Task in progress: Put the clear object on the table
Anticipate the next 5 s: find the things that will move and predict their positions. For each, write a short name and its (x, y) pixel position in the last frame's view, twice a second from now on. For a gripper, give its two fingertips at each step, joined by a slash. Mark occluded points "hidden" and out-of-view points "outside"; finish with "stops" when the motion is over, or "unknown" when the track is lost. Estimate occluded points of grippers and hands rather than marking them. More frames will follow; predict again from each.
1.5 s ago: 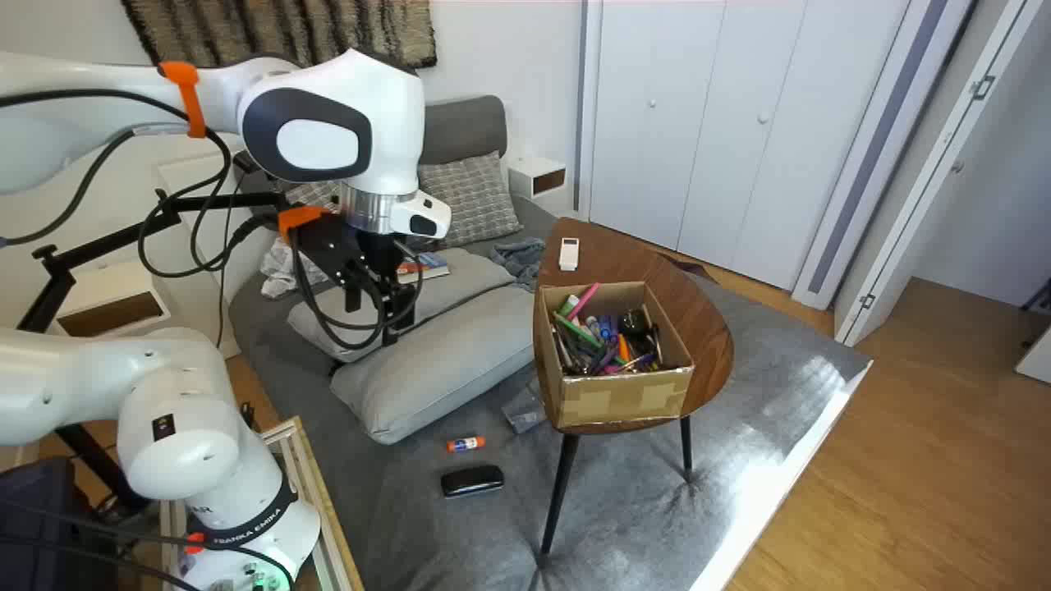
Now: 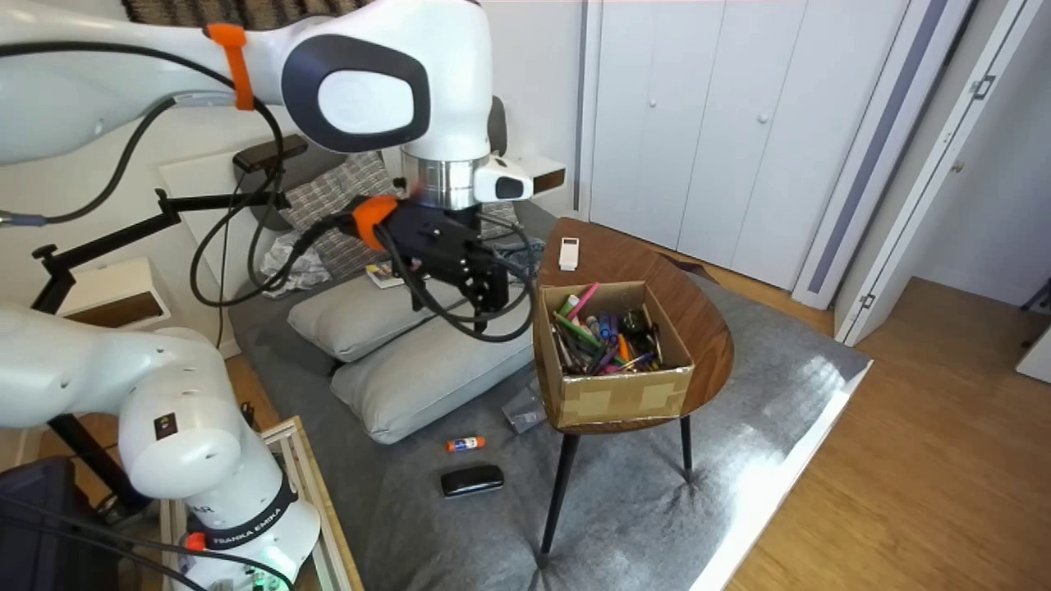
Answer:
gripper: (481, 332)/(425, 311) (531, 325)/(468, 316) (538, 324)/(475, 316) (571, 328)/(508, 324) (618, 346)/(555, 345) (624, 358)/(579, 355) (612, 363)/(578, 360) (599, 372)/(567, 368) (595, 376)/(568, 372) (586, 388)/(562, 384) (578, 391)/(572, 390)

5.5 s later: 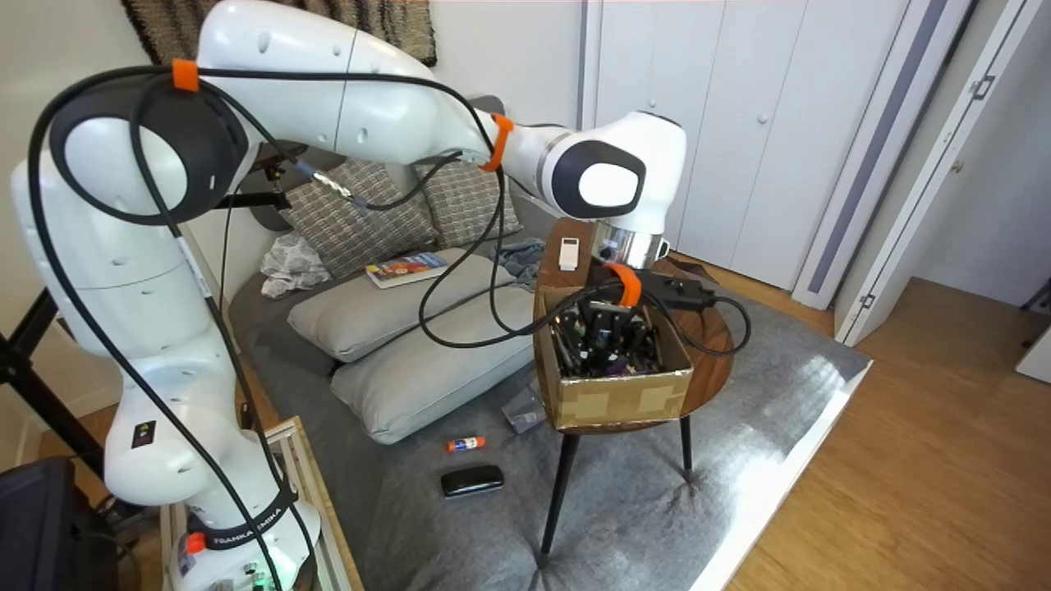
small clear plastic object: (591, 368) (602, 355) (609, 340) (612, 281) (613, 277) (609, 275) hidden hidden hidden hidden hidden
gripper: (593, 374)/(587, 373) (604, 355)/(597, 355) (609, 337)/(602, 337) (622, 278)/(616, 278) (623, 272)/(616, 273) (621, 271)/(614, 271) (618, 250)/(613, 252) (601, 263)/(597, 264) (582, 283)/(579, 283) (579, 287)/(573, 287) (596, 285)/(573, 282)

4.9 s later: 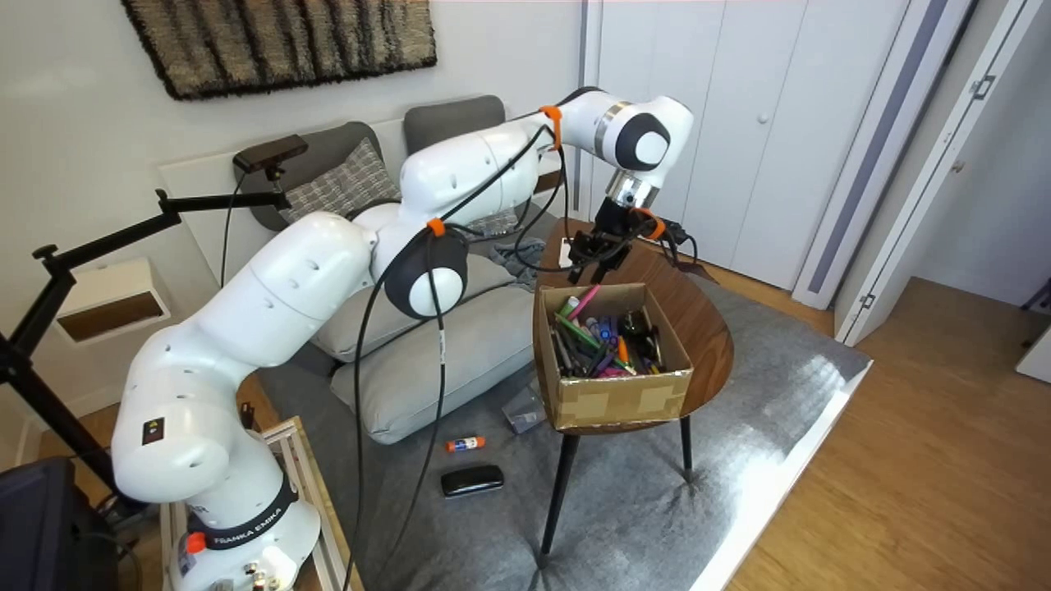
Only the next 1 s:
gripper: (593, 287)/(573, 285) (613, 234)/(579, 237) (628, 166)/(583, 176)

